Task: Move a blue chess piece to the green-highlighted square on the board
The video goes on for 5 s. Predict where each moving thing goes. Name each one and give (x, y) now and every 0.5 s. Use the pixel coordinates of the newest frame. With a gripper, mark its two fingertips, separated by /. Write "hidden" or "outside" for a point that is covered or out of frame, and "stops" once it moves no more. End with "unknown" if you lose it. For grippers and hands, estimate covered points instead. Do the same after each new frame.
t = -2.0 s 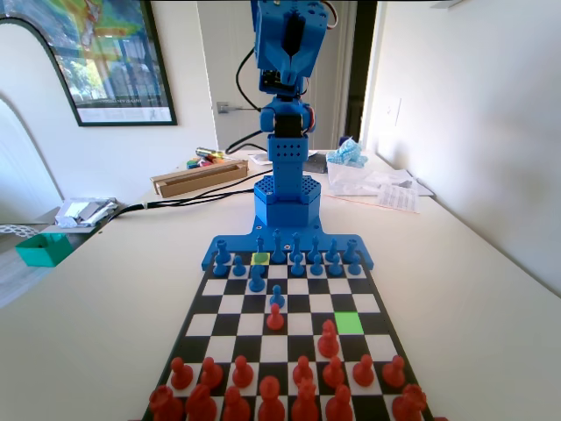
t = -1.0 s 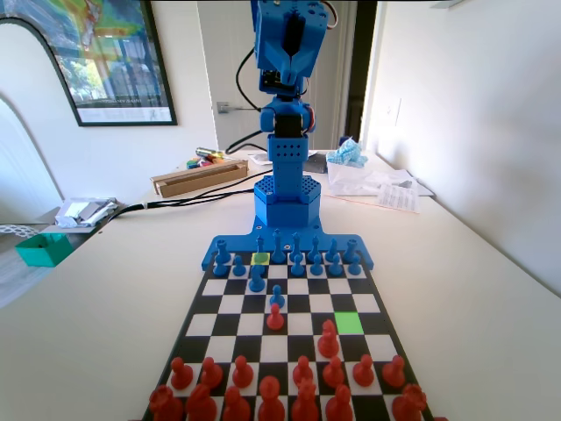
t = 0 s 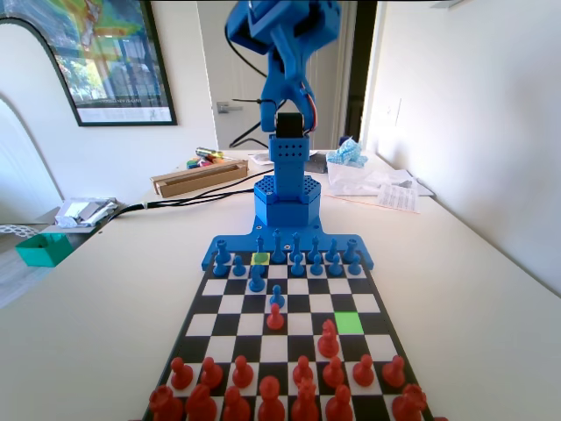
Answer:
gripper: (291, 111)/(291, 111) (279, 161)/(279, 161) (259, 202)/(262, 201) (259, 235)/(271, 230) (265, 247)/(276, 242) (266, 248)/(276, 242) (264, 249)/(272, 243) (261, 255)/(269, 249) (261, 261)/(269, 254) (261, 263)/(269, 257) (261, 264)/(263, 262)

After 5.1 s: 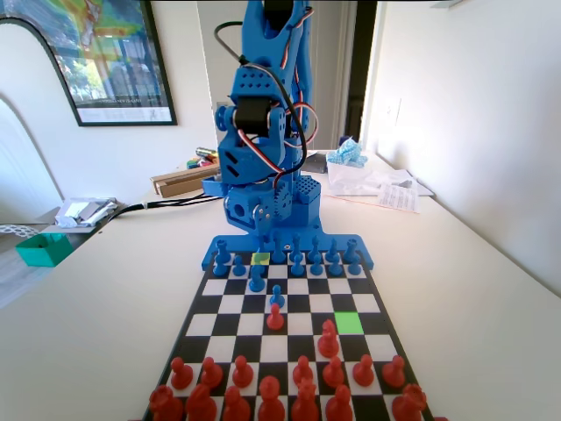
blue chess bishop: (260, 250) (259, 246) (261, 220) (304, 212) (334, 255) (344, 296) (348, 311) stops
gripper: (260, 264)/(261, 263) (257, 261)/(258, 259) (259, 235)/(260, 234) (301, 231)/(304, 230) (334, 275)/(338, 274) (342, 312)/(345, 312) (345, 326)/(348, 326) (345, 327)/(352, 326) (348, 321)/(362, 320) (364, 229)/(382, 226) (318, 98)/(333, 98)

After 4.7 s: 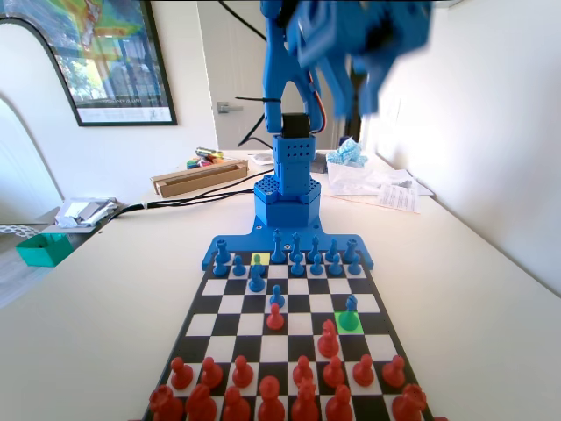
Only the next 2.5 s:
gripper: (350, 164)/(367, 162) (303, 93)/(312, 93) (287, 126)/(287, 126) (287, 139)/(287, 139) (279, 116)/(279, 116) (282, 110)/(282, 110)

